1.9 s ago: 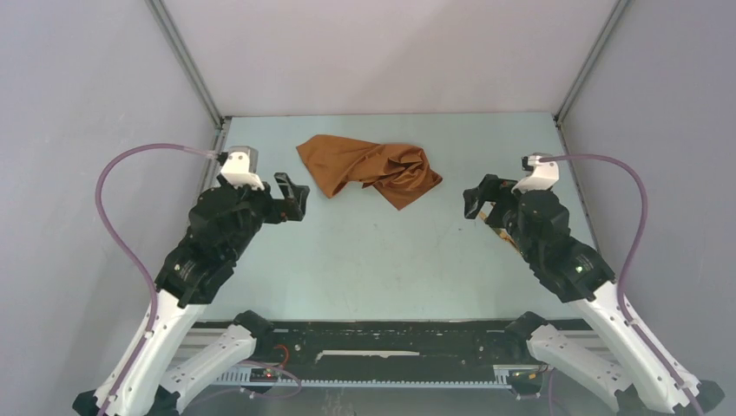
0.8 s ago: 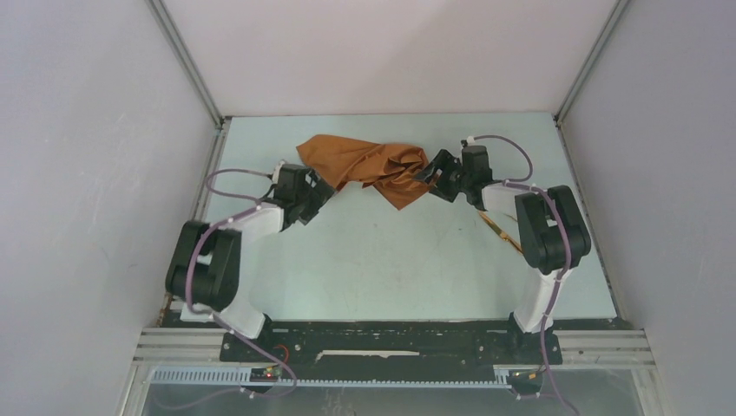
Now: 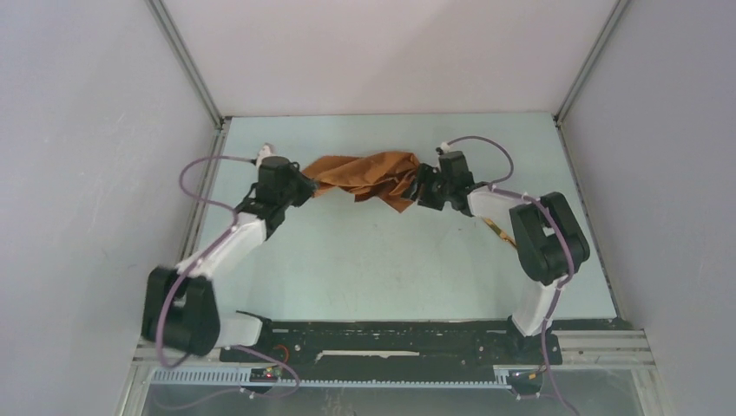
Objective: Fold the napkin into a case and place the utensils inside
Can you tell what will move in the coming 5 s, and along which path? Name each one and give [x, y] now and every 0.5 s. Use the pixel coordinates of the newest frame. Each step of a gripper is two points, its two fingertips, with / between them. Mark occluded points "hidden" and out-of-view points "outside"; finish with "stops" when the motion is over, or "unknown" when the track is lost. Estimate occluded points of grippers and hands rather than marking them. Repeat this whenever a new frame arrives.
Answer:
orange-brown cloth napkin: [369, 177] [311, 224] [303, 239] [300, 242] [299, 242] [300, 242] [312, 244] [322, 246] [322, 246] [329, 246] [358, 242]
robot's left gripper: [317, 184]/[317, 184] [284, 182]/[284, 182] [246, 221]/[246, 221] [237, 231]/[237, 231] [234, 231]/[234, 231] [234, 232]/[234, 232] [244, 230]/[244, 229] [246, 236]/[267, 218] [236, 231]/[264, 213] [239, 236]/[269, 220] [302, 258]/[325, 253]
robot's right gripper: [402, 196]/[417, 202] [389, 232]/[408, 235] [365, 237]/[388, 240] [360, 251]/[377, 254] [361, 255]/[370, 258] [362, 257]/[369, 259] [420, 259]/[420, 259] [405, 253]/[427, 253] [390, 263]/[411, 259] [398, 260]/[398, 260] [446, 236]/[446, 236]

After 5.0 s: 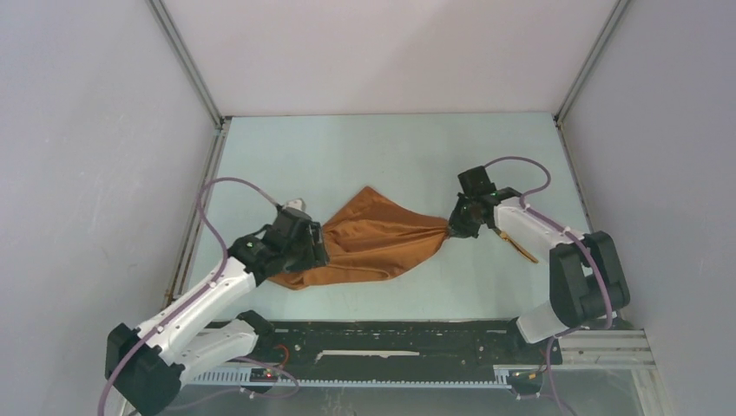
orange-brown cloth napkin: [360, 241] [360, 241] [360, 241] [360, 241] [359, 237] [340, 218] [335, 212] [360, 223] [369, 227] [370, 221] [370, 221]
robot's left gripper: [306, 263]/[327, 258] [309, 280]/[325, 273] [304, 278]/[320, 270] [309, 277]/[318, 273] [314, 265]/[314, 265] [284, 198]/[284, 198] [213, 164]/[213, 164] [260, 124]/[260, 124] [269, 164]/[288, 150] [293, 196]/[313, 179] [284, 246]/[306, 226]
robot's right gripper: [448, 234]/[448, 234] [447, 235]/[447, 235] [446, 233]/[446, 233] [445, 234]/[445, 234] [443, 234]/[443, 234] [446, 208]/[446, 208] [482, 180]/[482, 180] [464, 128]/[464, 128] [431, 136]/[449, 144] [416, 182]/[437, 188] [421, 195]/[441, 203]

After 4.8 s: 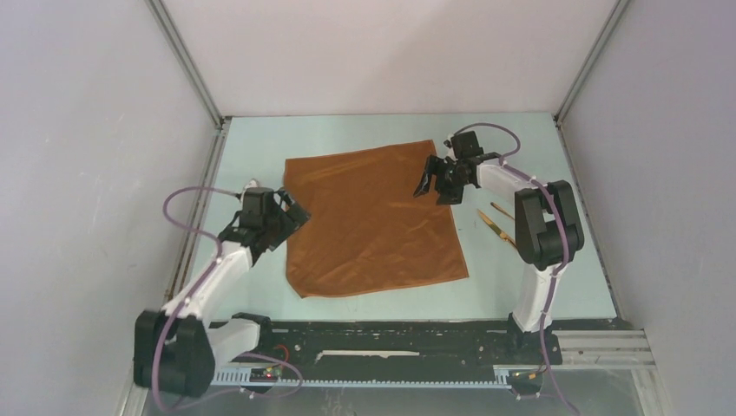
robot's left gripper: [287, 235]/[308, 216] [288, 272]/[309, 251] [301, 247]/[321, 225] [281, 271]/[305, 247] [299, 197]/[312, 173] [301, 170]/[310, 147] [290, 160]/[296, 136] [288, 147]/[297, 124] [302, 177]/[319, 155] [305, 226]/[330, 215] [298, 229]/[326, 223]
robot's right gripper: [417, 194]/[437, 202] [425, 195]/[445, 203] [413, 198]/[433, 204] [409, 207]/[430, 212] [410, 163]/[428, 175] [403, 134]/[417, 148] [418, 126]/[429, 142] [418, 121]/[430, 138] [424, 168]/[454, 175] [443, 252]/[471, 261] [443, 268]/[457, 274]

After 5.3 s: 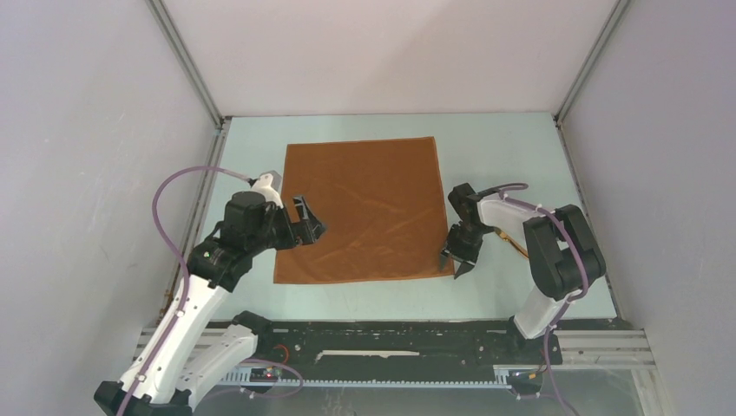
orange-brown cloth napkin: [363, 213] [363, 213] [363, 213] [363, 213] [363, 213] [363, 213] [363, 213] [364, 212] [364, 201] [341, 205] [358, 231]
robot's left gripper: [296, 231]/[324, 226] [296, 232]/[326, 229] [290, 234]/[322, 232] [287, 236]/[319, 233] [273, 266]/[302, 249] [268, 292]/[286, 272] [273, 289]/[286, 276] [282, 278]/[285, 274] [278, 251]/[278, 251] [231, 186]/[231, 186] [249, 143]/[249, 143]
robot's right gripper: [442, 271]/[455, 277] [443, 268]/[458, 274] [443, 270]/[457, 276] [447, 271]/[449, 272] [447, 266]/[447, 266] [444, 258]/[444, 258] [446, 262]/[446, 262] [447, 262]/[447, 262] [447, 245]/[447, 245] [466, 194]/[466, 194] [468, 142]/[468, 142]

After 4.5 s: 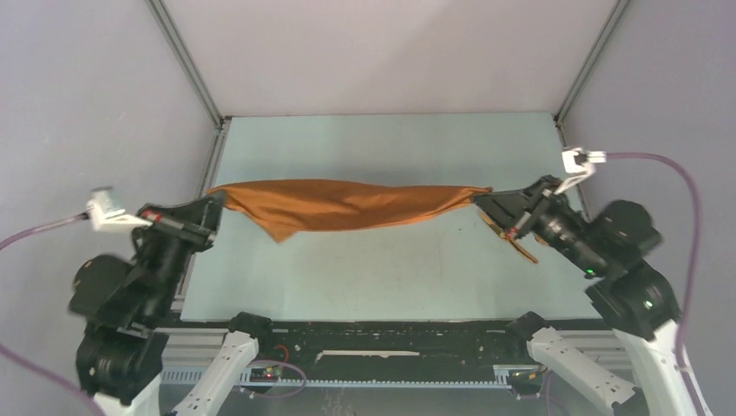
orange-brown cloth napkin: [338, 206] [359, 233] [371, 217] [374, 205] [375, 214] [375, 217] stops
robot's left gripper: [224, 186]/[224, 186] [255, 141]/[255, 141] [288, 150]/[288, 150] [296, 177]/[296, 177] [298, 239]/[298, 239] [298, 246]/[298, 246] [296, 249]/[296, 249] [297, 252]/[297, 252] [297, 253]/[297, 253] [297, 254]/[297, 254] [284, 257]/[298, 248]
robot's right gripper: [471, 193]/[471, 193] [465, 141]/[465, 141] [445, 144]/[445, 144] [441, 165]/[441, 165] [453, 222]/[453, 222] [454, 233]/[454, 233] [454, 237]/[454, 237] [454, 238]/[454, 238] [453, 236]/[453, 236] [453, 237]/[453, 237] [453, 236]/[459, 238]

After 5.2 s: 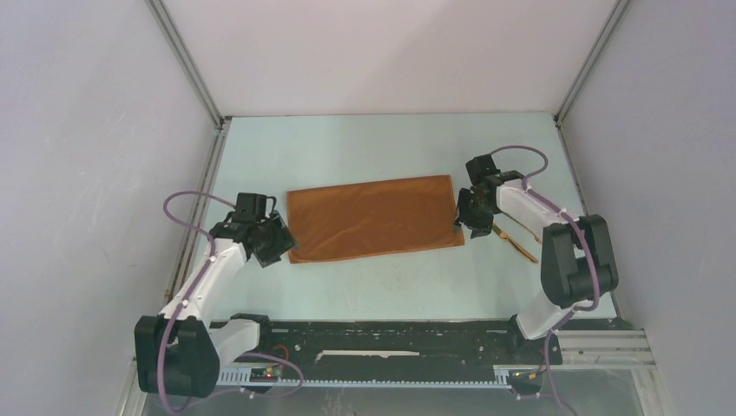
robot's left gripper: [280, 258]/[296, 247] [294, 255]/[310, 243] [305, 200]/[322, 181] [312, 188]/[321, 166] [297, 185]/[304, 163] [295, 183]/[299, 161] [288, 156]/[305, 137] [294, 219]/[323, 216] [289, 223]/[319, 223] stops
robot's right gripper: [455, 232]/[470, 236] [437, 228]/[454, 234] [415, 171]/[437, 182] [413, 163]/[425, 179] [428, 158]/[437, 174] [442, 153]/[452, 172] [446, 177]/[473, 183] [446, 211]/[473, 212] [441, 214]/[465, 214] [443, 218]/[462, 217] [449, 218]/[450, 218]

